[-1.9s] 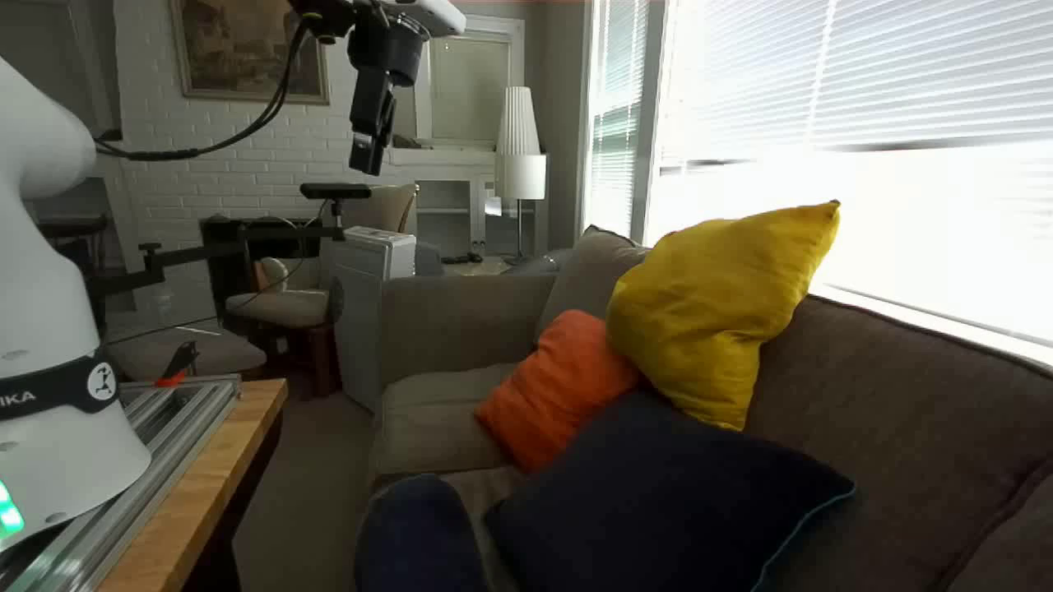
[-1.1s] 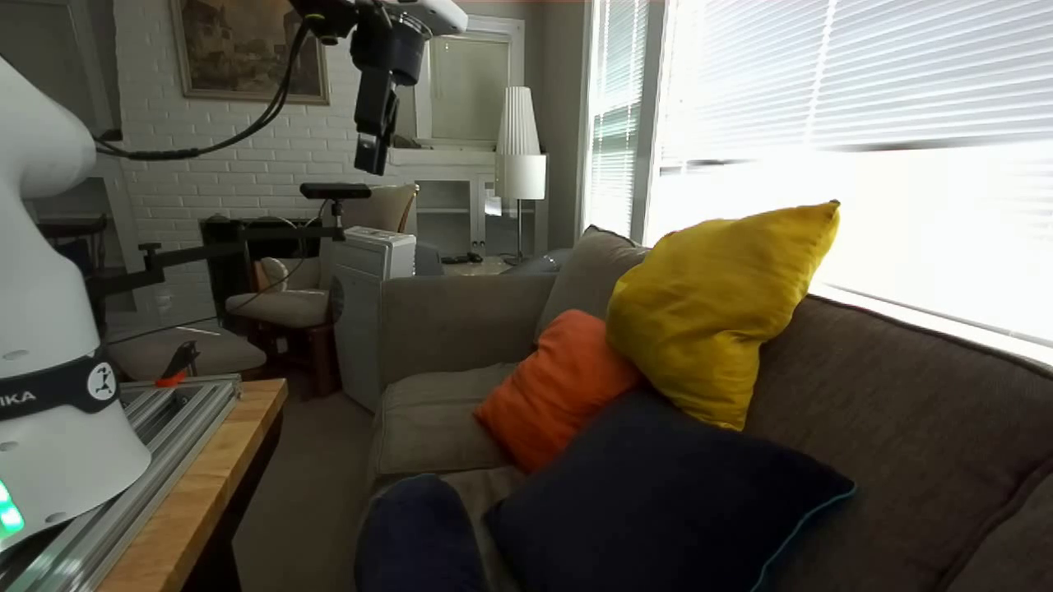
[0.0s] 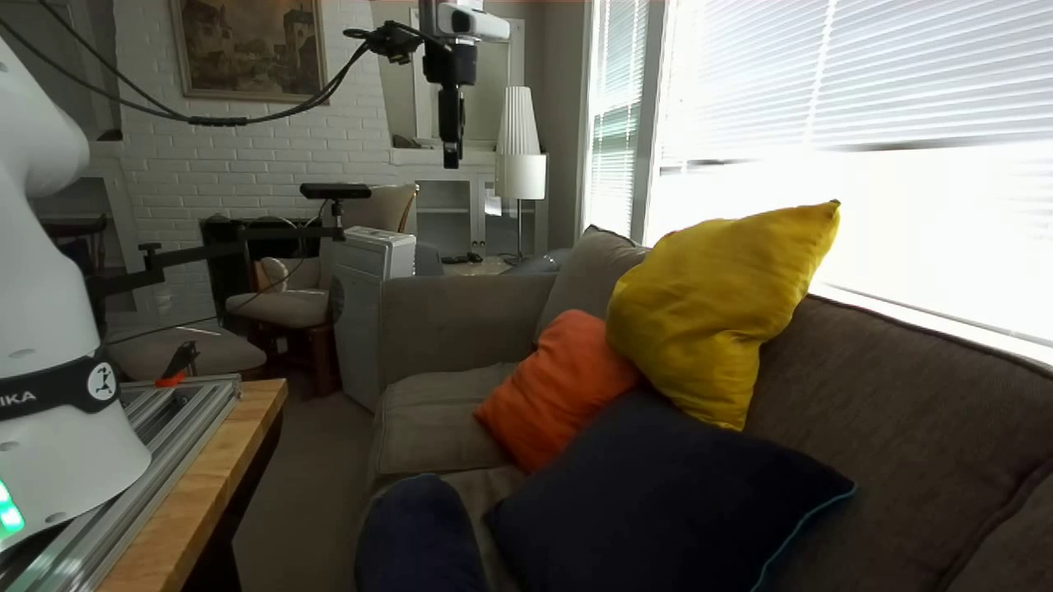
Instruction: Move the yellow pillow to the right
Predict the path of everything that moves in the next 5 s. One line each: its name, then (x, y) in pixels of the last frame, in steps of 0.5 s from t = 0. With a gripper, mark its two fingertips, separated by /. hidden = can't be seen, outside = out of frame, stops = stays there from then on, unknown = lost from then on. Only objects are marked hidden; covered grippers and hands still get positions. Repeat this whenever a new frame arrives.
gripper: (453, 167)/(458, 160) (504, 140)/(501, 129) (524, 129)/(520, 118) (524, 129)/(520, 118) (550, 137)/(551, 130) (590, 138)/(577, 132) (605, 140)/(580, 127) (603, 141)/(577, 128) (640, 155)/(602, 156) (695, 183)/(655, 182) (709, 200)/(669, 196)

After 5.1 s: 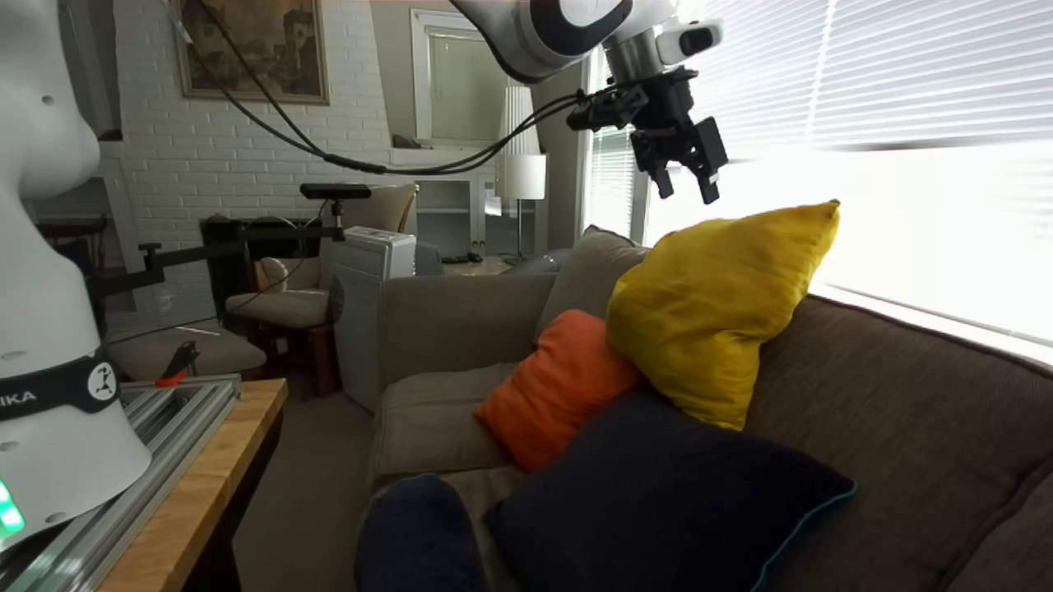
yellow pillow: (712, 304) (712, 304) (712, 304) (713, 305) (718, 309) (719, 316) (713, 315) (735, 304) (768, 291) (801, 277) (799, 320)
gripper: (711, 201)/(670, 197) (737, 227)/(693, 221) (738, 245)/(692, 238) (749, 266)/(699, 259) (768, 288)/(716, 281) (770, 304)/(740, 299) (738, 297)/(732, 295) (744, 261)/(739, 260) (768, 234)/(762, 234) (787, 174)/(779, 175) (789, 136)/(781, 141)

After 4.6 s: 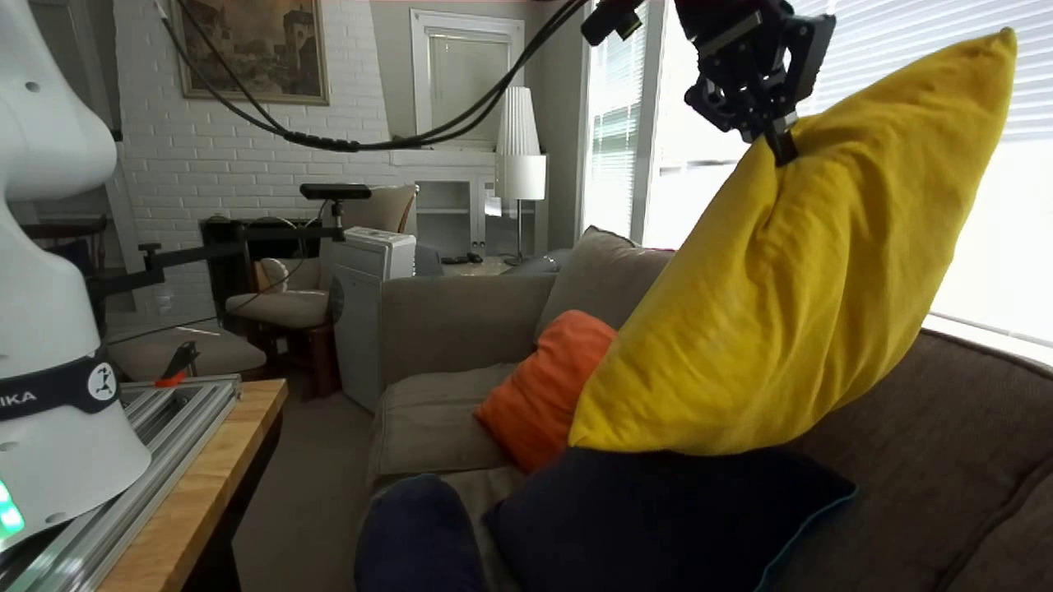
yellow pillow: (808, 275) (797, 331) (786, 388) hidden hidden hidden hidden hidden hidden hidden hidden
gripper: (787, 162)/(779, 164) (790, 136)/(781, 142) (774, 145)/(766, 152) (745, 183)/(739, 189) (846, 211)/(819, 228) (997, 159)/(861, 232) (915, 130)/(817, 182) (750, 145)/(723, 138) (692, 150)/(661, 138) (709, 127)/(660, 132) (709, 129)/(660, 134)

